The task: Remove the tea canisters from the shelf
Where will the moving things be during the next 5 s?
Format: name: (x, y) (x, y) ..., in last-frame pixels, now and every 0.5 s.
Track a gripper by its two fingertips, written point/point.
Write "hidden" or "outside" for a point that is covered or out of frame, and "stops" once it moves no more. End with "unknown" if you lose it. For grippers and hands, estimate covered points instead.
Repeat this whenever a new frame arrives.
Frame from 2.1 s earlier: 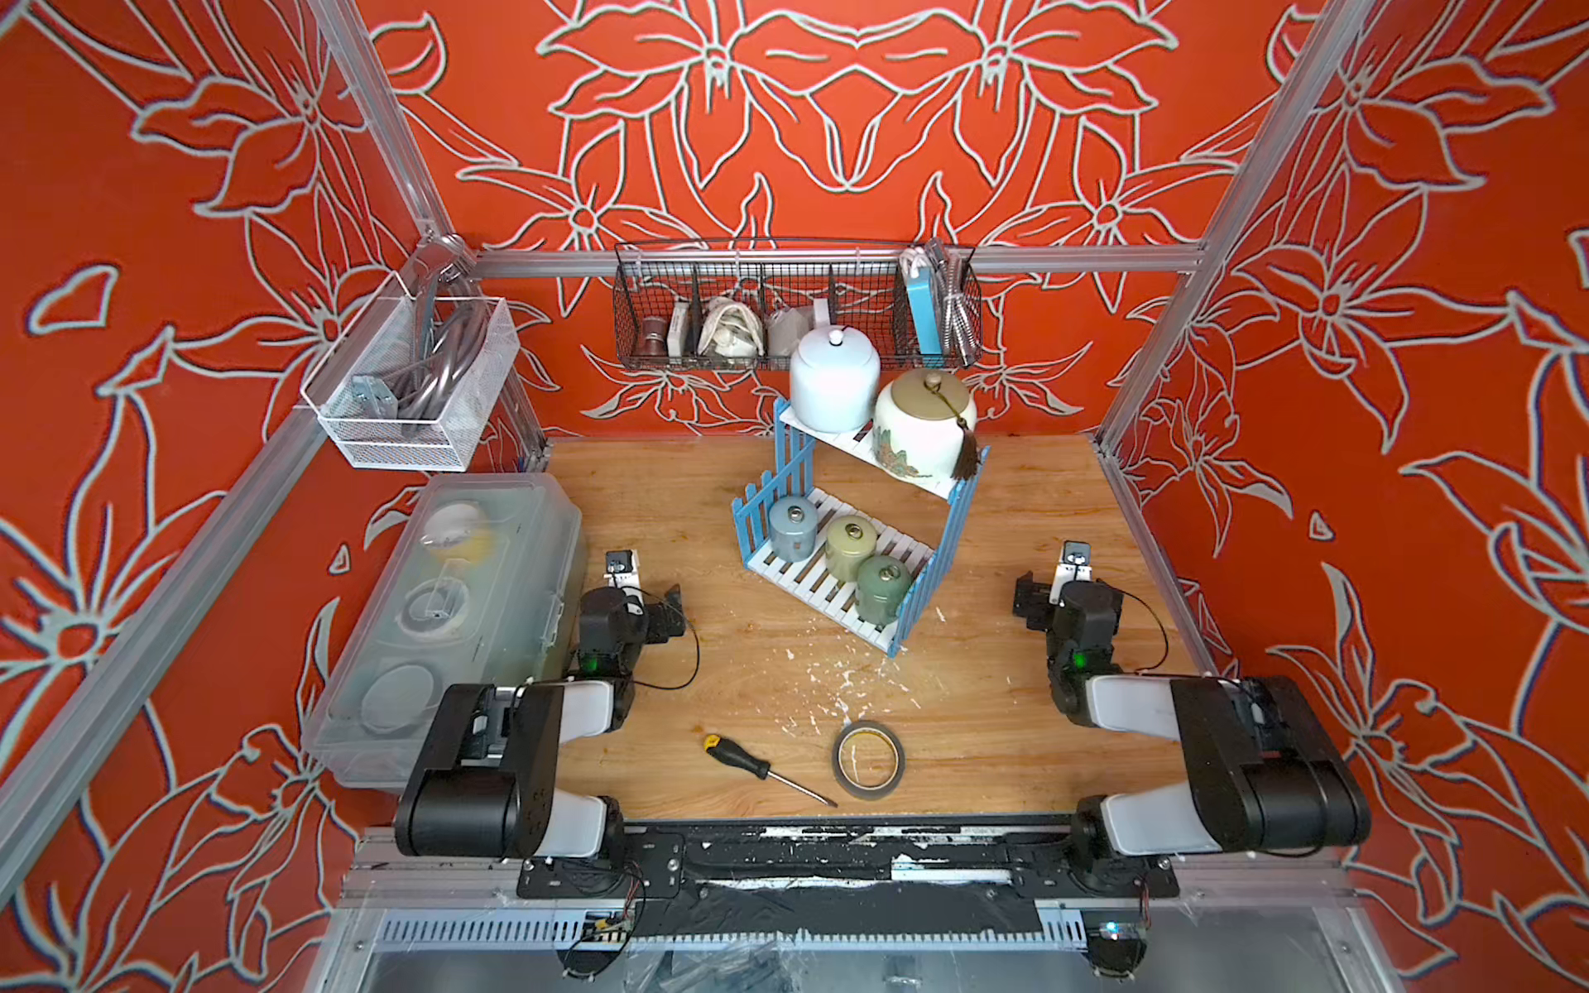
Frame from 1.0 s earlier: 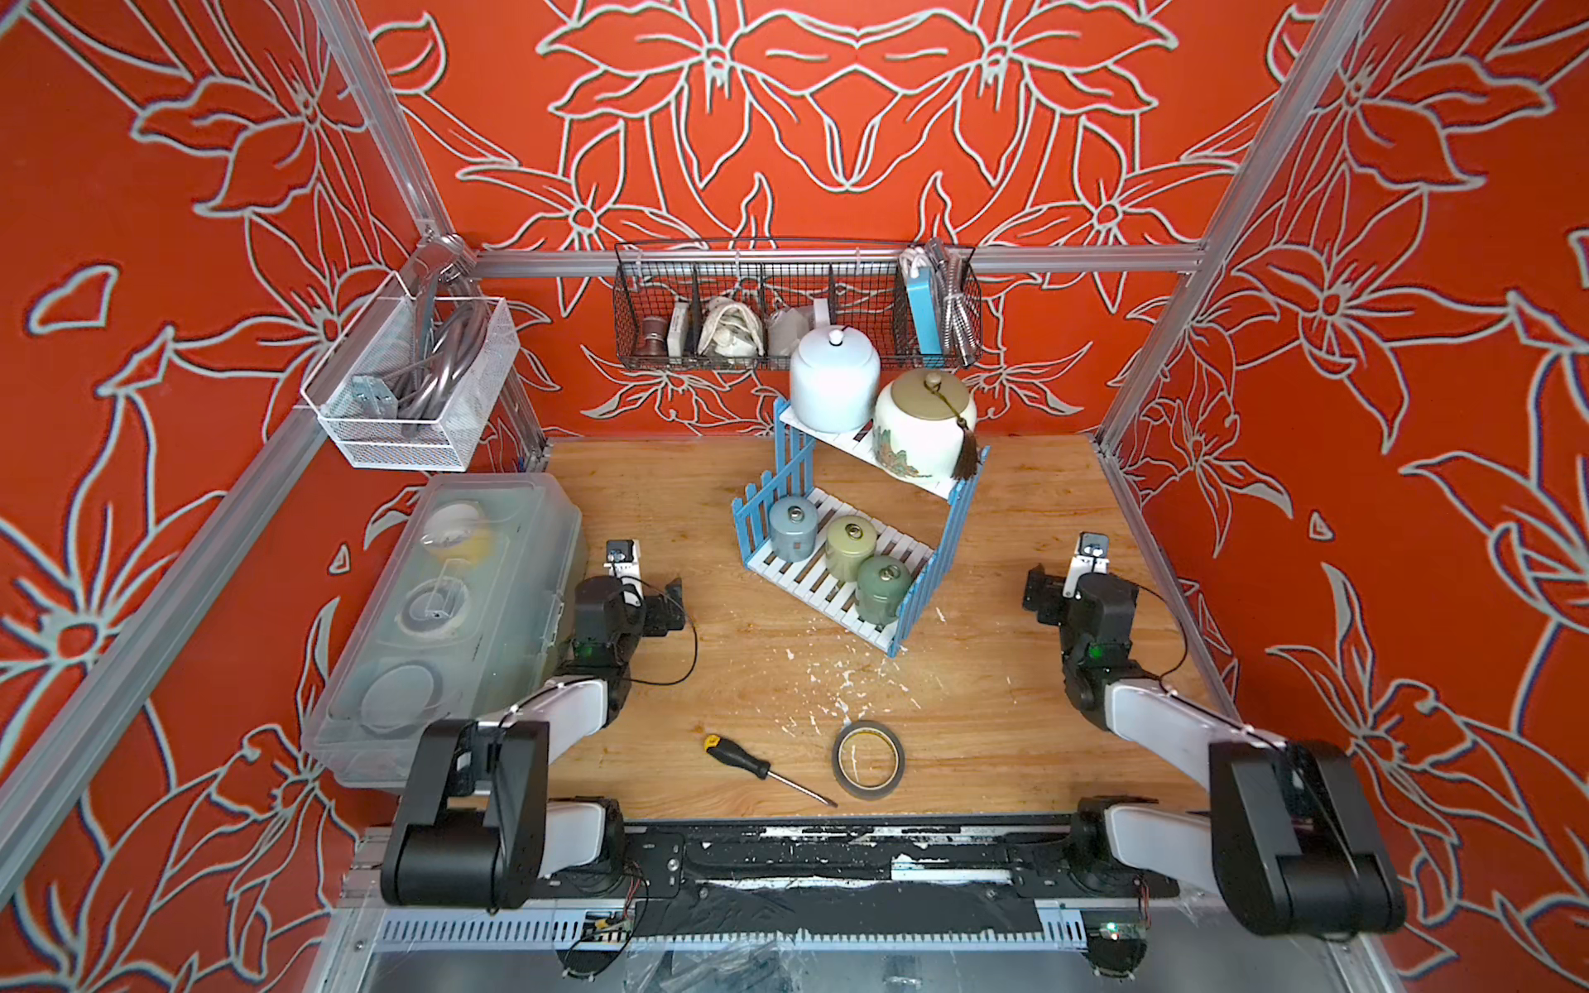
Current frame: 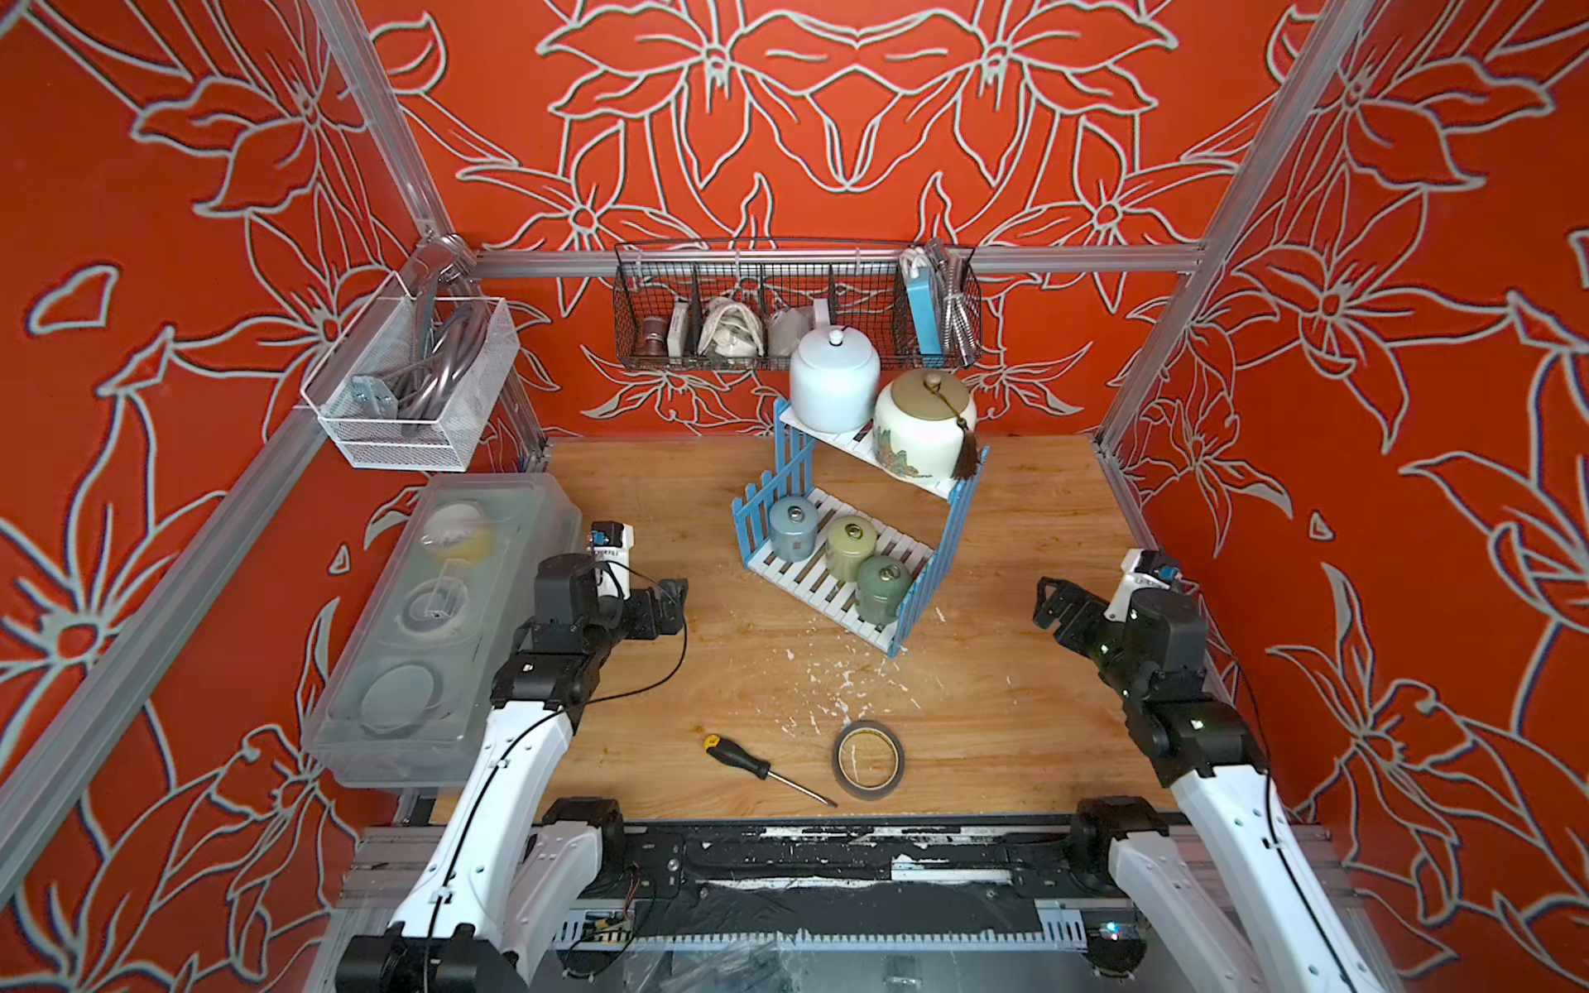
blue and white two-tier shelf: (859, 521) (859, 521) (859, 521) (859, 521) (860, 521) (866, 519) (866, 521) (864, 511) (852, 497) stops
large cream canister with tassel: (924, 427) (924, 427) (924, 427) (924, 427) (925, 425) (930, 415) (926, 415) (919, 402) (902, 390) stops
large pale blue canister: (834, 380) (834, 380) (834, 380) (834, 380) (834, 380) (833, 381) (822, 392) (814, 390) (800, 379) stops
small dark green canister: (881, 588) (881, 588) (881, 588) (881, 588) (884, 587) (900, 581) (909, 581) (911, 566) (899, 552) stops
robot's right gripper: (1043, 582)/(1101, 612) (971, 601)/(1025, 612) (918, 611)/(977, 611) (893, 595)/(954, 595) (892, 591)/(937, 591) (929, 578)/(946, 580) (940, 576)/(954, 576) (946, 555)/(956, 556) (931, 542)/(942, 542) (919, 539)/(945, 538) (944, 525)/(1003, 518)

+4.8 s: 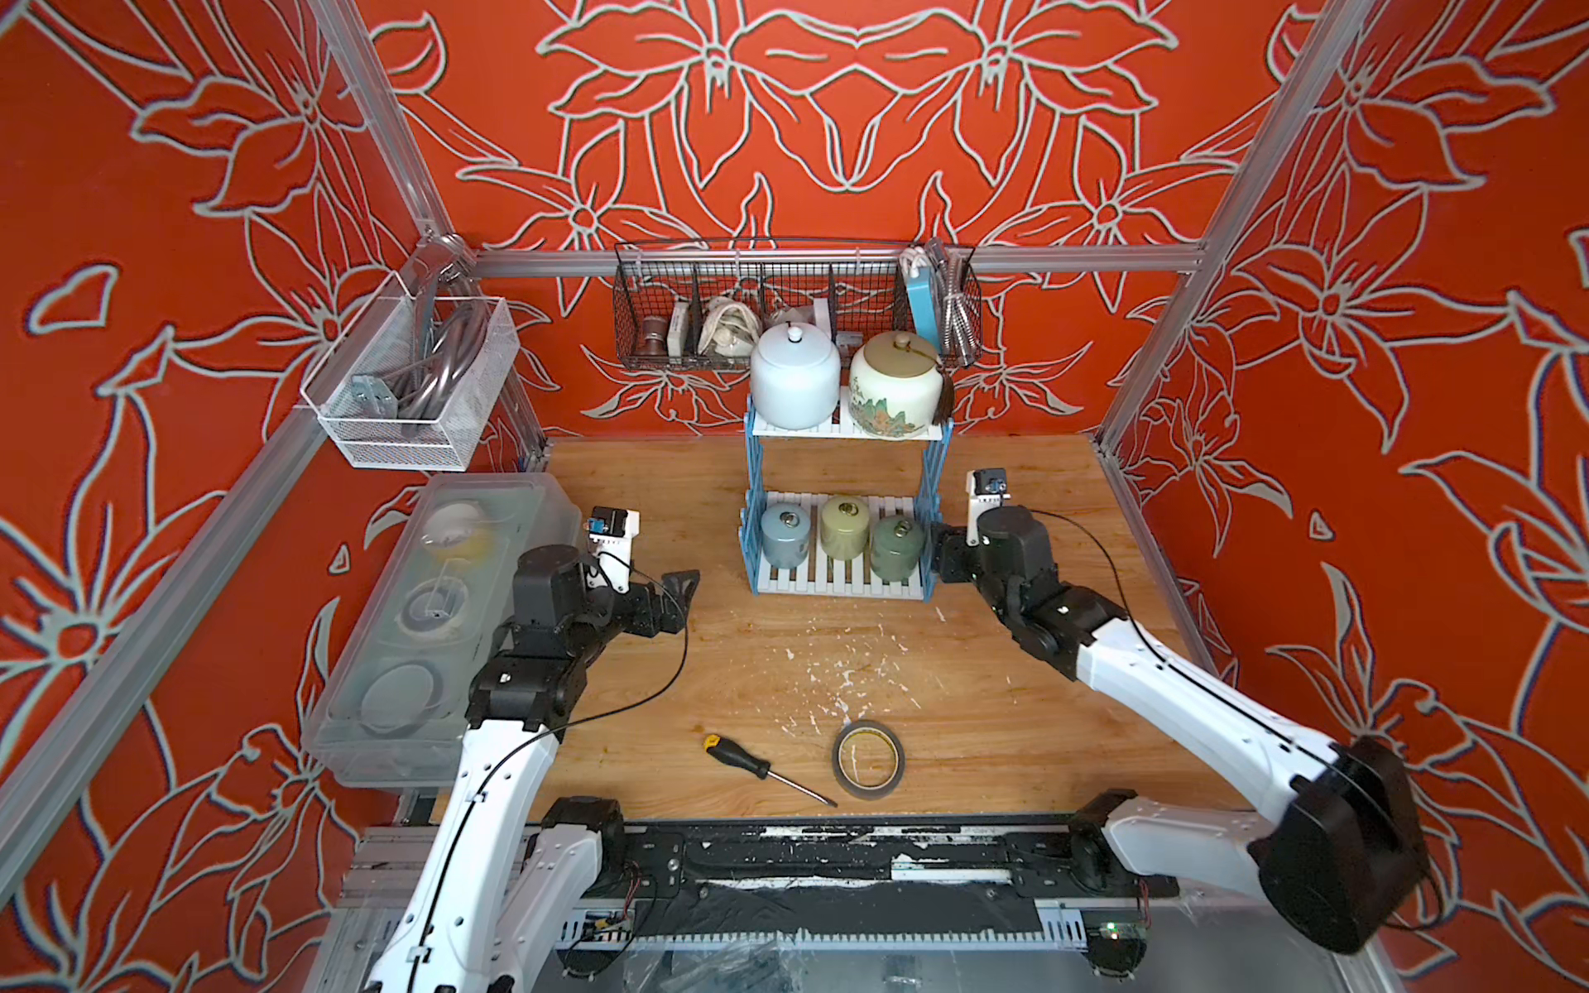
large cream canister with tassel: (896, 385) (896, 385) (896, 385) (896, 385) (895, 385) (893, 385) (890, 385) (887, 395) (894, 399) (928, 427) (977, 485)
robot's right gripper: (933, 526)/(980, 524) (948, 497)/(1021, 484) (908, 419)/(978, 395) (882, 352)/(944, 332) (872, 343)/(917, 331) (881, 335)/(902, 330) (882, 332)/(896, 329) (877, 338)/(890, 334) (883, 344)/(896, 340) (905, 362)/(918, 358) (974, 428)/(990, 423)

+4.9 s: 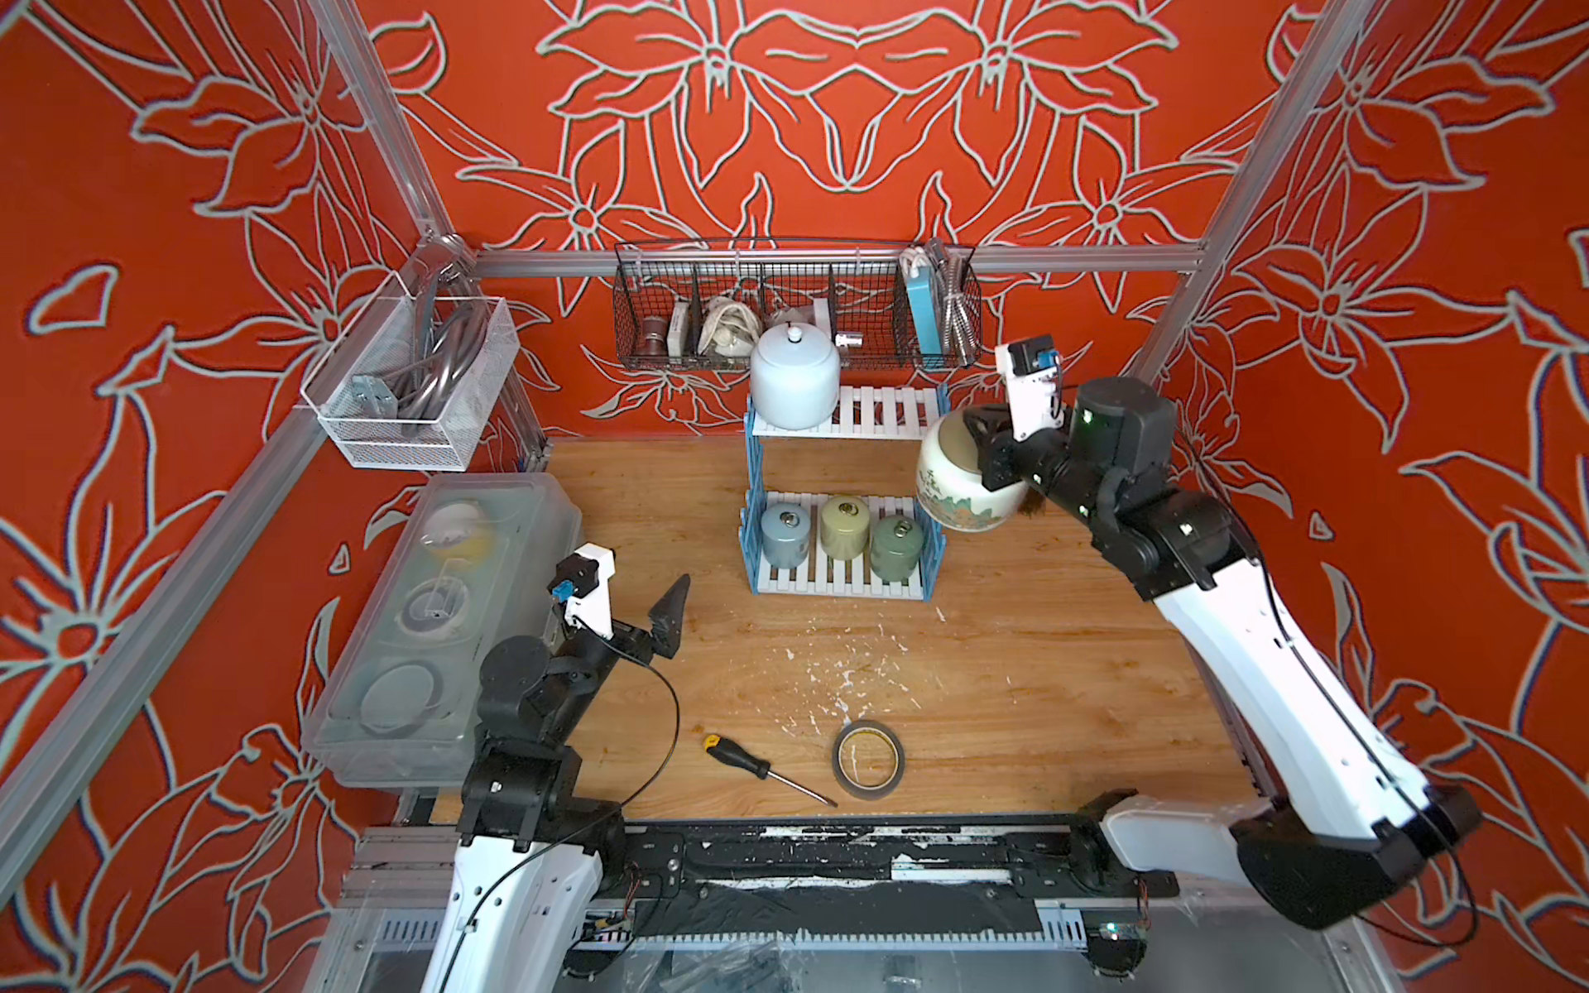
large cream canister with tassel: (971, 472) (1014, 571) (1040, 636) (1047, 667) (1042, 676) stops
robot's left gripper: (617, 552)/(687, 577) (617, 552)/(687, 577) (617, 552)/(687, 577) (615, 552)/(685, 576) (616, 553)/(687, 577) (616, 554)/(686, 577) (624, 556)/(693, 578) (636, 511)/(704, 539) (659, 449)/(722, 475) (694, 381)/(756, 407) (737, 326)/(791, 347)
robot's right gripper: (967, 414)/(983, 409) (1013, 528)/(1029, 524) (1037, 593)/(1054, 592) (1052, 624)/(1068, 625) (1051, 632)/(1066, 635) (1053, 638)/(1068, 643) (1047, 611)/(1103, 625) (1079, 577)/(1165, 586) (1057, 615)/(1142, 600) (1040, 628)/(1121, 608) (1039, 628)/(1119, 606)

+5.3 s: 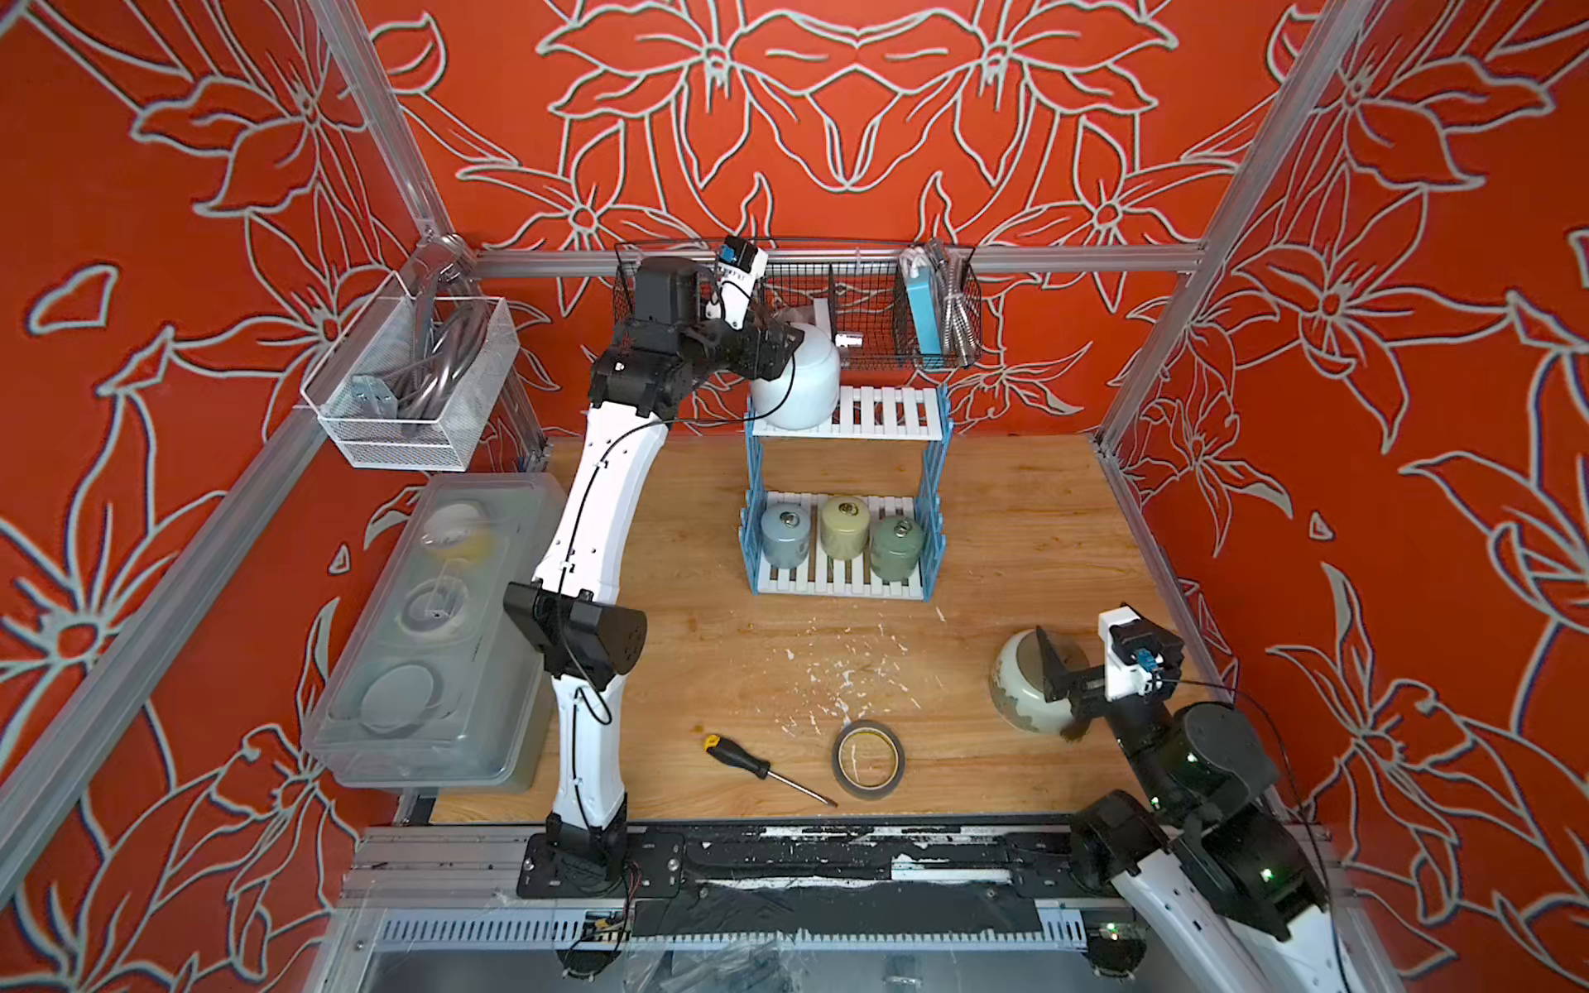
large pale blue canister: (794, 375) (794, 375) (794, 375) (794, 375) (794, 377) (819, 417) (857, 475) (906, 544) (936, 626) (921, 640) (930, 656)
robot's left gripper: (754, 315)/(801, 333) (773, 319)/(805, 332) (793, 322)/(806, 328) (797, 322)/(806, 327) (798, 324)/(807, 328) (823, 360)/(832, 365) (863, 417)/(871, 425) (921, 488)/(927, 497) (958, 579)/(962, 589) (943, 601)/(948, 611) (950, 622)/(956, 631)

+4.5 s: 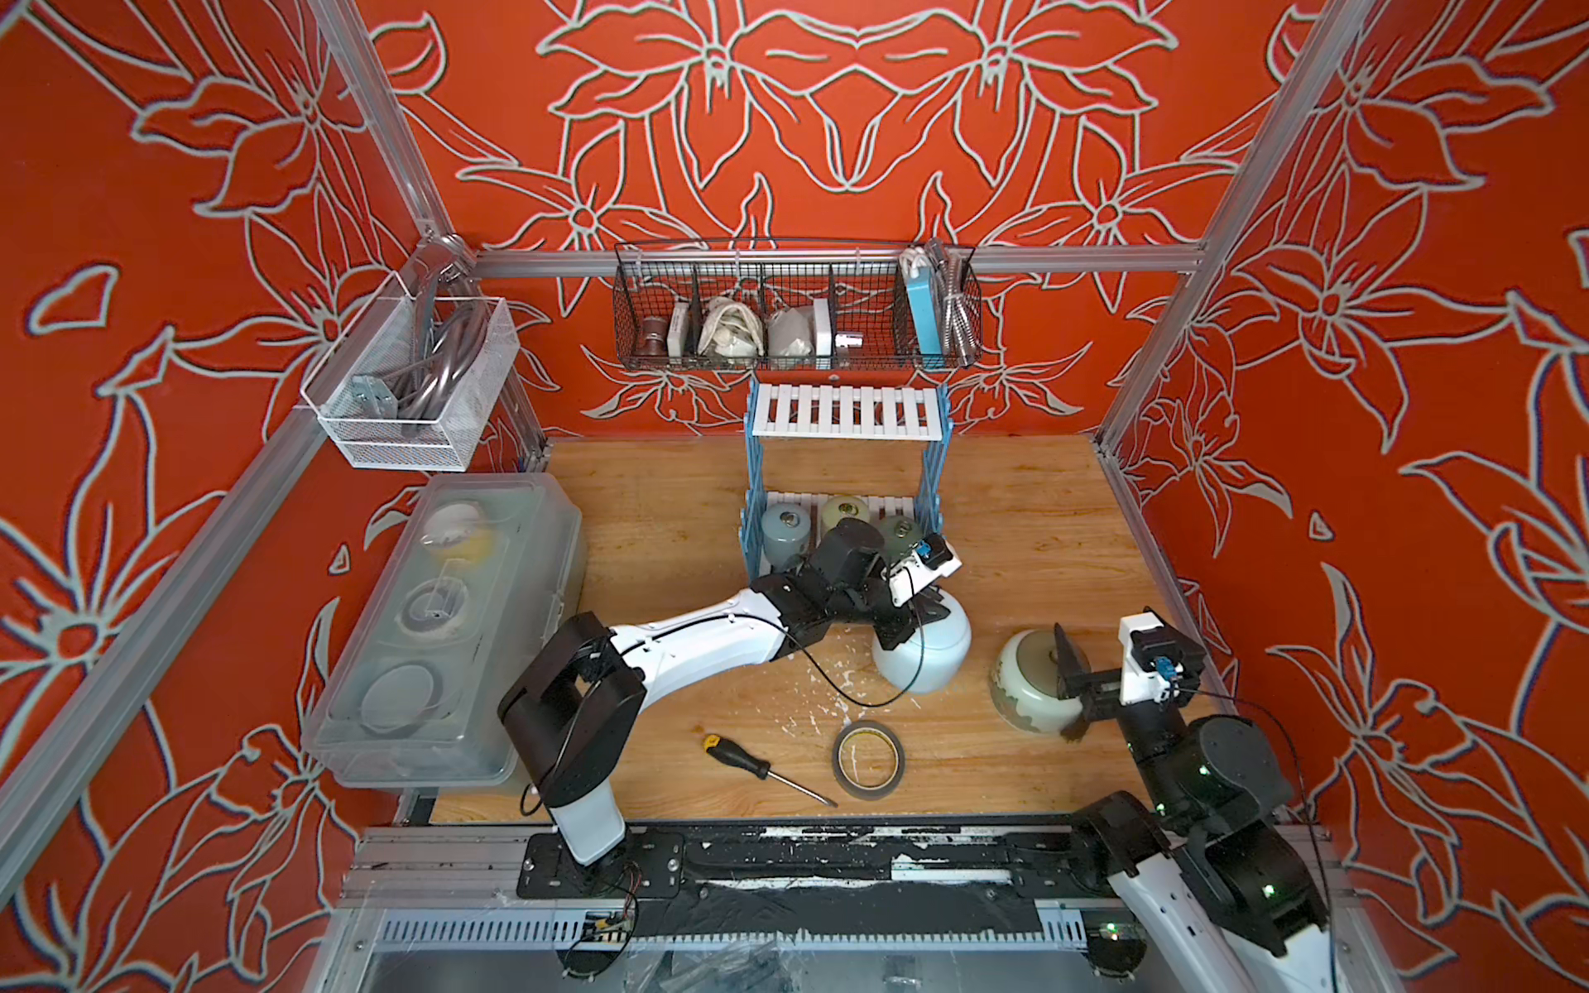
large pale blue canister: (921, 640) (930, 656) (940, 672) stops
robot's left gripper: (943, 601)/(948, 611) (950, 622)/(956, 631) (959, 640)/(963, 650) (961, 645)/(967, 659) (937, 633)/(960, 682) (901, 641)/(927, 708) (828, 603)/(862, 665) (746, 588)/(789, 639) (691, 591)/(744, 630) (629, 592)/(693, 605) (610, 595)/(675, 599)
robot's right gripper: (1056, 624)/(1141, 609) (1056, 624)/(1141, 609) (1058, 624)/(1143, 609) (1058, 624)/(1144, 609) (1061, 623)/(1147, 610) (1063, 623)/(1149, 610) (1055, 622)/(1139, 608) (1040, 622)/(1120, 601) (1019, 583)/(1093, 555) (972, 554)/(1037, 531) (889, 545)/(945, 515)

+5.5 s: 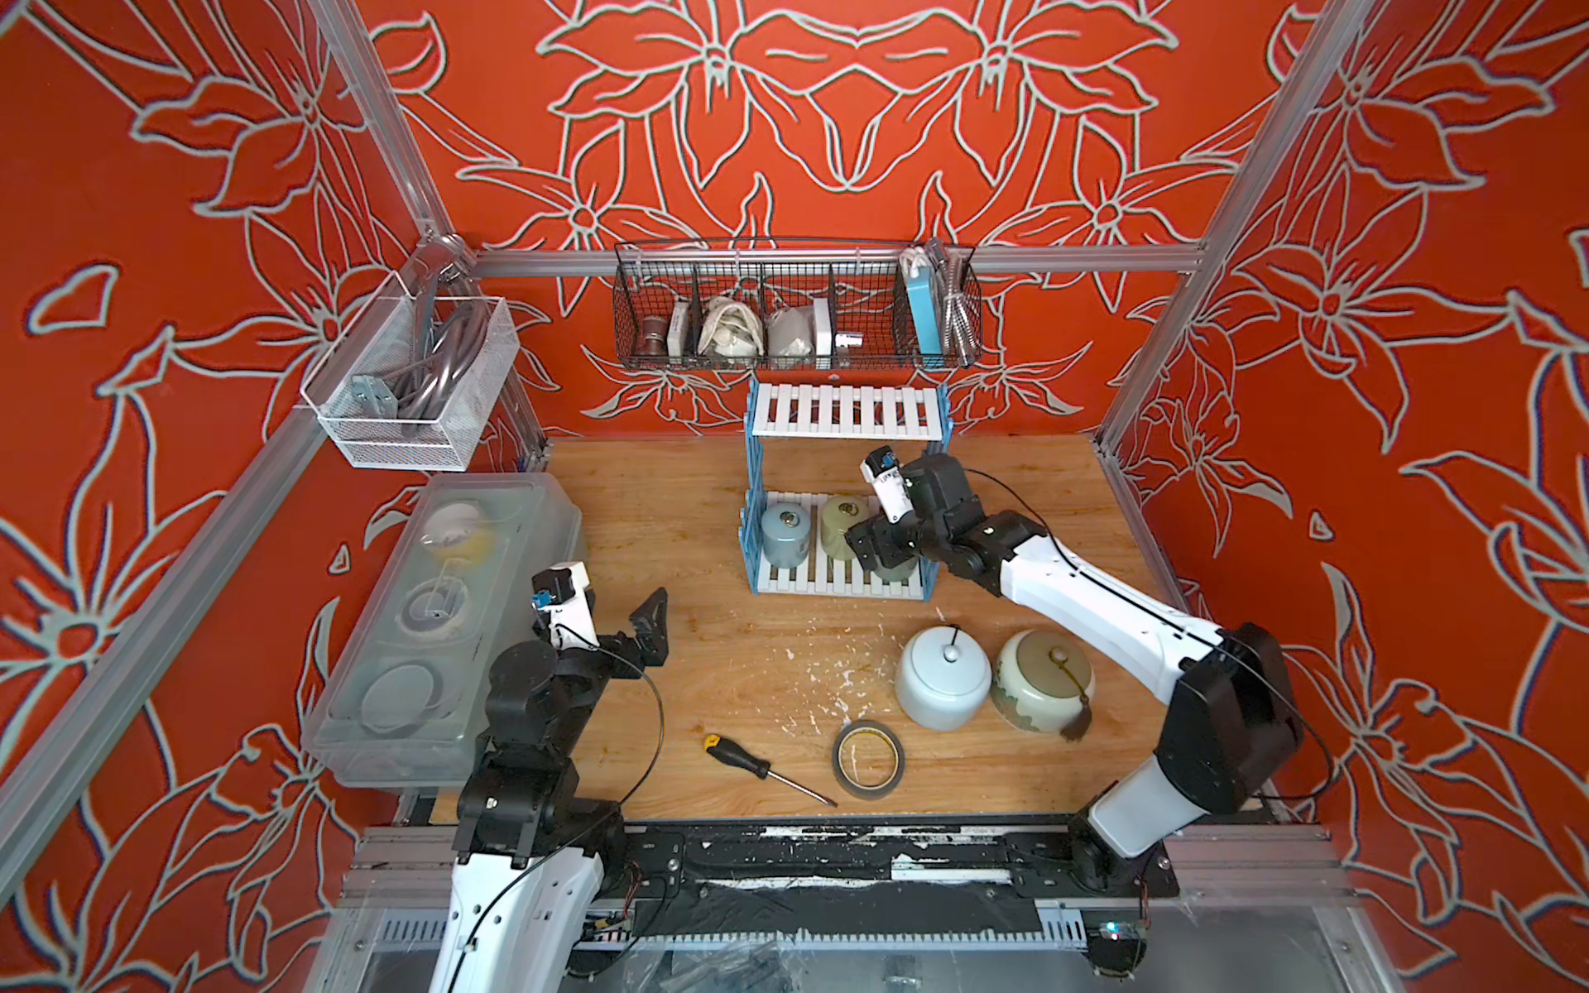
small yellow-green canister: (844, 526) (844, 526) (844, 526) (845, 528) (846, 530) (847, 531) (855, 519) (859, 529) (852, 568) (842, 615) (844, 636)
robot's left gripper: (593, 593)/(661, 591) (602, 584)/(671, 595) (633, 590)/(695, 613) stops
robot's right gripper: (848, 536)/(901, 510) (826, 521)/(878, 498) (819, 519)/(868, 495) (819, 530)/(867, 505) (822, 527)/(863, 506) (827, 529)/(869, 508) (835, 520)/(880, 499) (836, 519)/(883, 494) (833, 569)/(877, 535) (821, 633)/(858, 592) (825, 660)/(855, 616)

